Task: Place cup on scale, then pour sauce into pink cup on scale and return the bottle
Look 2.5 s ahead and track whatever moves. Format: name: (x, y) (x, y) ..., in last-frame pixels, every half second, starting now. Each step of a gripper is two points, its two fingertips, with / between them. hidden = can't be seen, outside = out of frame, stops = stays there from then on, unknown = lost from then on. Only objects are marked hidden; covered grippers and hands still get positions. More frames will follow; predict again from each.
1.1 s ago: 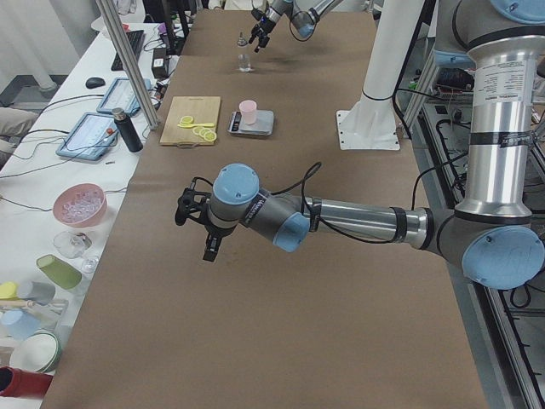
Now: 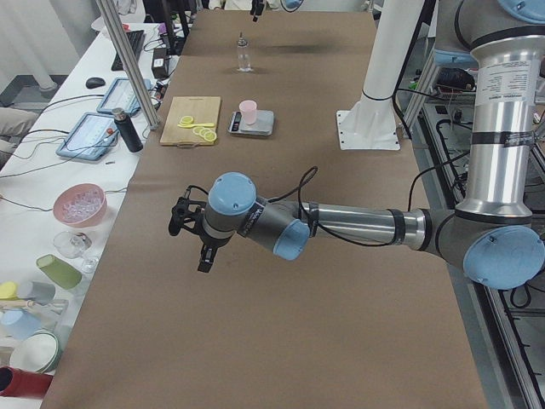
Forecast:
robot's left gripper: (203, 265)/(212, 234) (198, 269)/(208, 238) (198, 268)/(209, 237) (199, 275)/(212, 243) stops
robot's right gripper: (254, 22)/(251, 16) (245, 11)/(244, 5) (247, 2)/outside outside stops

